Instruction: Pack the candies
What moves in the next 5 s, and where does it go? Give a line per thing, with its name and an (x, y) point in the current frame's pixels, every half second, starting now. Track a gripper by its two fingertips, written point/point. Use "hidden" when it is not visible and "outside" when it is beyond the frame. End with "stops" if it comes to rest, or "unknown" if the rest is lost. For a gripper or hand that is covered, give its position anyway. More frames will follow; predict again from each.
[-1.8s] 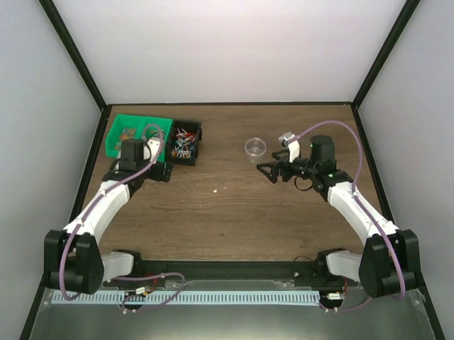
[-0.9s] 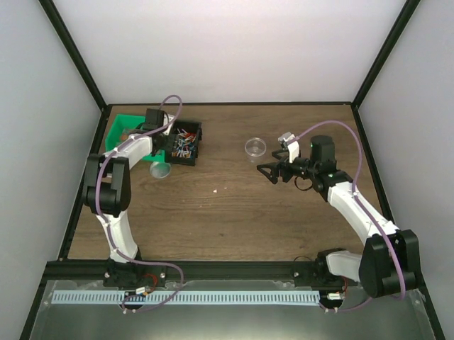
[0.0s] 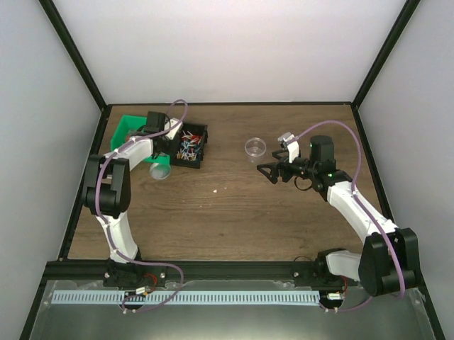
green and black candy bin set: (159, 141) (170, 151) (184, 166) (190, 175) stops
round jar lid: (160, 171) (158, 177) (155, 182) stops
robot's left gripper: (170, 142)/(178, 146) (177, 152)/(184, 158) (186, 172)/(188, 181) (187, 181)/(190, 199) (134, 165)/(153, 176) (117, 167)/(140, 174) (109, 168)/(133, 177) (104, 184)/(125, 188) (111, 188)/(127, 192) (105, 187)/(123, 192) (108, 180)/(121, 184)
robot's right gripper: (258, 167)/(273, 154) (258, 166)/(273, 154) (258, 166)/(273, 154) (258, 167)/(273, 154) (254, 164)/(268, 150) (252, 161)/(267, 148) (261, 164)/(278, 150) (259, 162)/(276, 149) (255, 157)/(270, 144) (253, 156)/(267, 144) (253, 156)/(266, 143)

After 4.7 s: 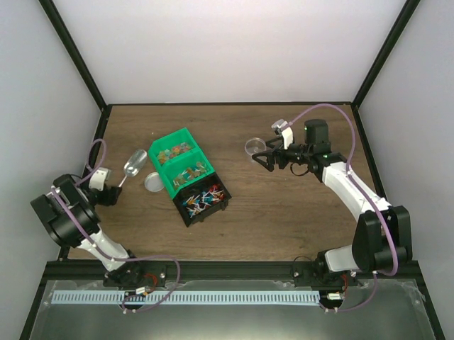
metal scoop: (132, 168) (130, 164) (128, 161) (126, 157) (156, 161) (186, 166) (208, 169) (207, 172) (207, 174) (199, 180) (185, 190)
robot's left gripper: (106, 184)/(121, 188) (110, 175)/(121, 180) (118, 174)/(120, 175) (115, 172)/(117, 173) (161, 158)/(162, 161) (183, 169)/(184, 172) (188, 173)/(188, 177) (191, 169)/(195, 183) (192, 176)/(193, 183) (191, 177)/(191, 179) (171, 193)/(172, 195)
robot's right gripper: (253, 156)/(266, 144) (252, 157)/(265, 144) (252, 157)/(265, 145) (251, 153)/(264, 142) (239, 145)/(249, 139) (225, 159)/(228, 156) (223, 164)/(223, 164) (222, 167)/(222, 167) (222, 169)/(222, 169) (221, 169)/(225, 169) (209, 172)/(221, 165)

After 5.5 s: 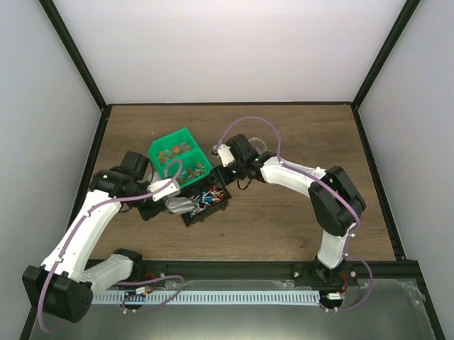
green and black candy bin set: (189, 176) (189, 176) (188, 178) (190, 175) (192, 171) (194, 168) stops
metal scoop: (176, 205) (181, 209) (187, 208) (193, 203) (198, 197) (201, 193) (200, 190) (200, 188) (199, 185) (202, 158) (213, 146)
robot's left gripper: (164, 207)/(165, 209) (170, 207)/(171, 208) (178, 205)/(179, 206) (194, 202)/(195, 204) (200, 199)/(201, 201) (192, 197)/(193, 199) (190, 195)/(191, 197) (189, 191)/(190, 192) (187, 191)/(188, 193) (188, 164)/(189, 165) (200, 150)/(200, 152)
robot's right gripper: (208, 180)/(218, 174) (212, 185)/(221, 181) (216, 186)/(218, 186) (217, 185)/(219, 184) (221, 179)/(223, 179) (223, 176)/(225, 176) (219, 168)/(225, 167) (215, 163)/(228, 160) (222, 150)/(237, 147) (251, 131)/(266, 131) (264, 130)/(277, 134)

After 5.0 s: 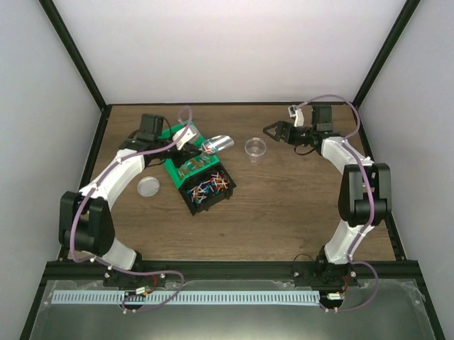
metal scoop: (213, 146) (223, 145) (228, 145) (230, 146) (231, 146) (232, 147) (231, 147) (231, 145) (230, 146) (209, 139) (184, 178)
robot's left gripper: (199, 150)/(200, 152) (210, 149)/(211, 150) (215, 147)/(216, 149) (216, 149)/(217, 151) (218, 148)/(219, 150) (219, 149)/(220, 150) (218, 147)/(219, 149) (220, 145)/(221, 147) (220, 149)/(221, 150) (196, 142)/(197, 144) (170, 185)/(171, 187)
robot's right gripper: (264, 130)/(277, 134) (264, 132)/(276, 138) (258, 133)/(269, 140) (248, 134)/(260, 140) (247, 134)/(258, 141) (247, 134)/(258, 140) (247, 134)/(258, 140) (248, 134)/(259, 141) (248, 133)/(260, 139) (250, 124)/(262, 125) (235, 153)/(248, 150)

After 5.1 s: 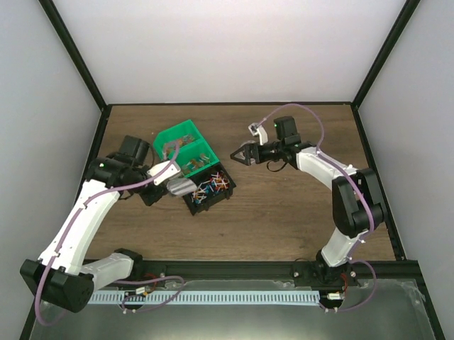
metal scoop: (177, 188) (182, 193) (189, 194) (194, 196) (195, 196) (201, 193) (205, 190) (203, 191) (201, 191) (198, 190) (202, 179)
robot's left gripper: (165, 190)/(167, 192) (171, 193)/(172, 195) (175, 192)/(176, 194) (182, 190)/(183, 192) (184, 191)/(185, 193) (197, 189)/(198, 191) (201, 190)/(202, 192) (196, 195)/(197, 197) (193, 195)/(194, 197) (187, 195)/(188, 196) (184, 190)/(184, 191)
robot's right gripper: (231, 157)/(243, 154) (230, 166)/(243, 163) (227, 173)/(239, 170) (225, 175)/(236, 173) (226, 175)/(234, 174) (221, 183)/(228, 181) (222, 182)/(229, 180) (222, 183)/(229, 181) (223, 184)/(230, 181) (221, 184)/(231, 181) (223, 178)/(233, 173)

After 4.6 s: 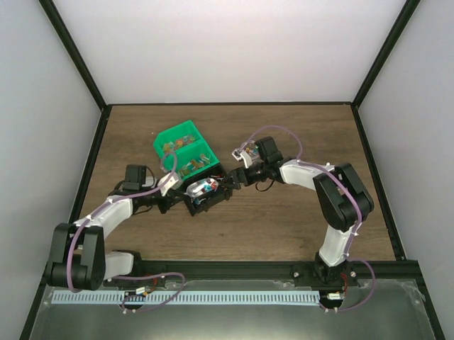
metal scoop: (197, 190) (204, 176) (211, 161) (218, 148) (225, 148) (231, 149) (233, 147) (234, 146) (236, 146) (224, 139) (188, 135)
robot's left gripper: (186, 195)/(187, 196) (183, 184)/(184, 186) (185, 156)/(186, 158) (205, 151)/(206, 152) (218, 149)/(218, 150) (222, 150)/(223, 151) (222, 148)/(222, 149) (223, 147)/(224, 149) (223, 145)/(224, 147) (225, 143)/(225, 144) (171, 134)/(172, 135)
robot's right gripper: (221, 184)/(231, 180) (225, 175)/(236, 170) (243, 143)/(254, 140) (247, 140)/(260, 137) (250, 138)/(264, 135) (250, 139)/(265, 136) (252, 137)/(267, 134) (253, 137)/(267, 134) (255, 135)/(270, 132) (256, 134)/(270, 131) (249, 129)/(261, 125)

